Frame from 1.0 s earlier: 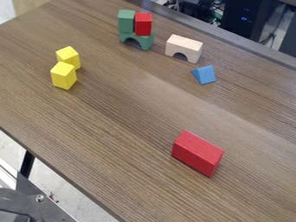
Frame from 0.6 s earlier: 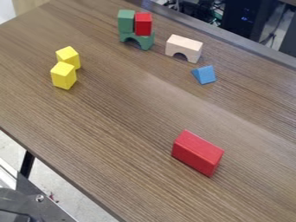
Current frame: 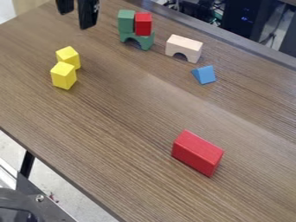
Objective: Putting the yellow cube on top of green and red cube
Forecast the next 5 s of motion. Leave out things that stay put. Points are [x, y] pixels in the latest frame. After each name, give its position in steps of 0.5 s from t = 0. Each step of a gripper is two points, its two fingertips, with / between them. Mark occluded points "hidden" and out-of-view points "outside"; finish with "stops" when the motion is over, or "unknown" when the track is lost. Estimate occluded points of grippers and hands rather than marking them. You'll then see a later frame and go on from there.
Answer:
yellow cube: [68, 58] [68, 58] [68, 58] [68, 58] [68, 59] [71, 49] [76, 18] hidden [131, 1] [136, 0] [138, 0]
black robot gripper: [67, 12]/[86, 27] [68, 29]/[89, 42] [68, 35]/[88, 48] [64, 37]/[84, 52] [63, 47]/[81, 60] [66, 39]/[81, 52] [70, 6]/[86, 20] outside [127, 0]/[141, 0] outside outside

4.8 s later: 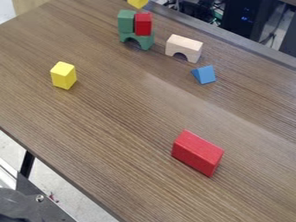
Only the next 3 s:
yellow cube: [138, 0] [139, 1] [139, 2] [138, 2] [136, 4] [134, 6] [134, 6]
black robot gripper: outside [134, 0]/[148, 1] [134, 0]/[149, 3] [133, 0]/[148, 3] [131, 0]/[145, 3] [128, 0]/[146, 5] [126, 0]/[147, 8]

